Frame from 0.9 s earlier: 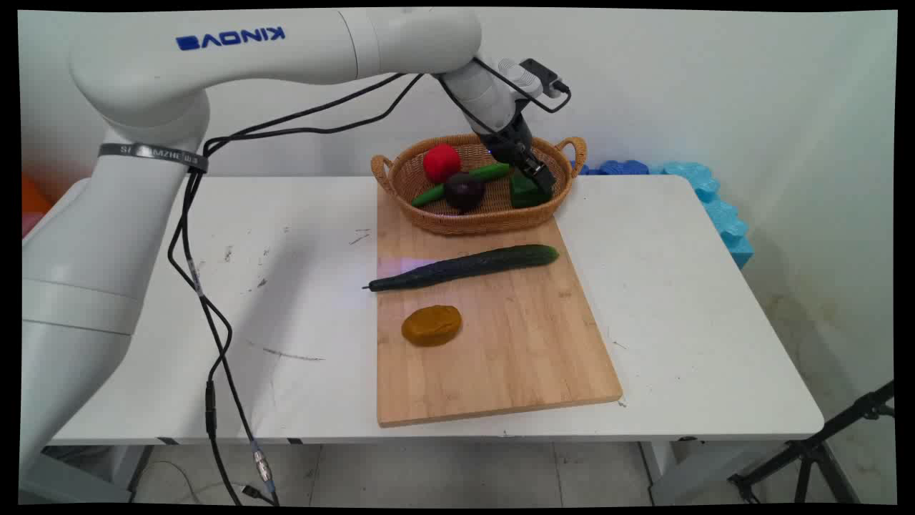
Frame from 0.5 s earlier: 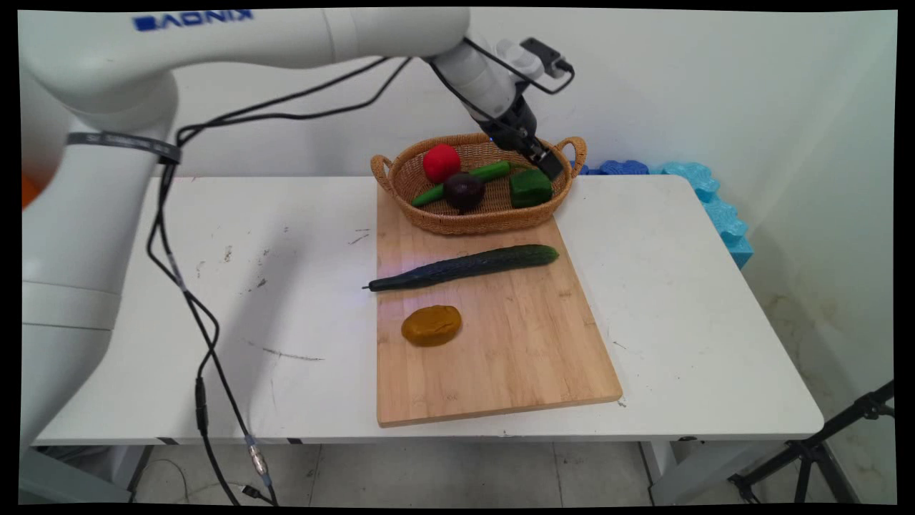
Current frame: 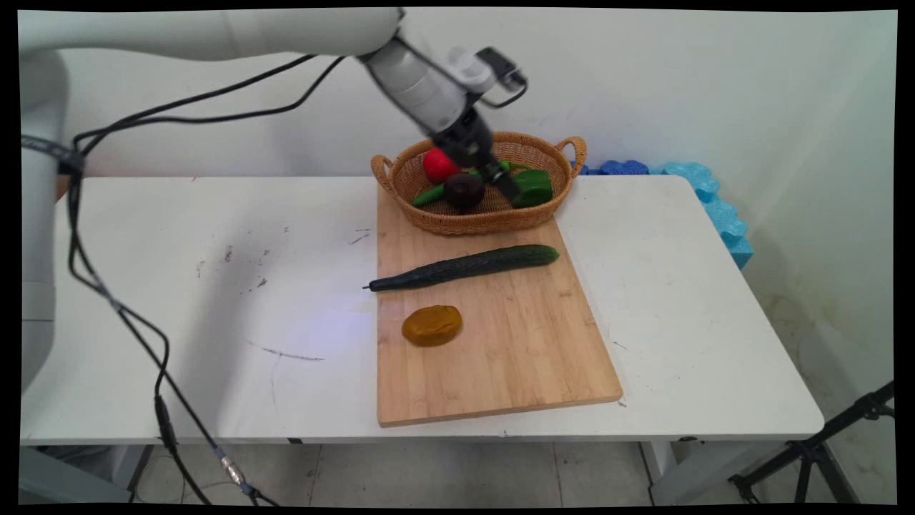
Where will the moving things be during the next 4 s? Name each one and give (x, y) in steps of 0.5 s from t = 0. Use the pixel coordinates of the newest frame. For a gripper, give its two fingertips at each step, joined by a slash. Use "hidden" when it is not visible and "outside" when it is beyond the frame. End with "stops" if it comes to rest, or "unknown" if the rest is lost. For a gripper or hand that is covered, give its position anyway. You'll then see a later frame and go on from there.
long dark green cucumber: (469, 266) (469, 266) (469, 266) (469, 266) (472, 263) (483, 227) (483, 192) (467, 161) (457, 142)
black robot gripper: (513, 202)/(519, 192) (468, 244)/(475, 235) (436, 273)/(442, 262) (435, 285)/(439, 270) (436, 282)/(445, 269) (444, 245)/(453, 232) (446, 210)/(455, 197) (440, 176)/(449, 163) (436, 156)/(446, 143)

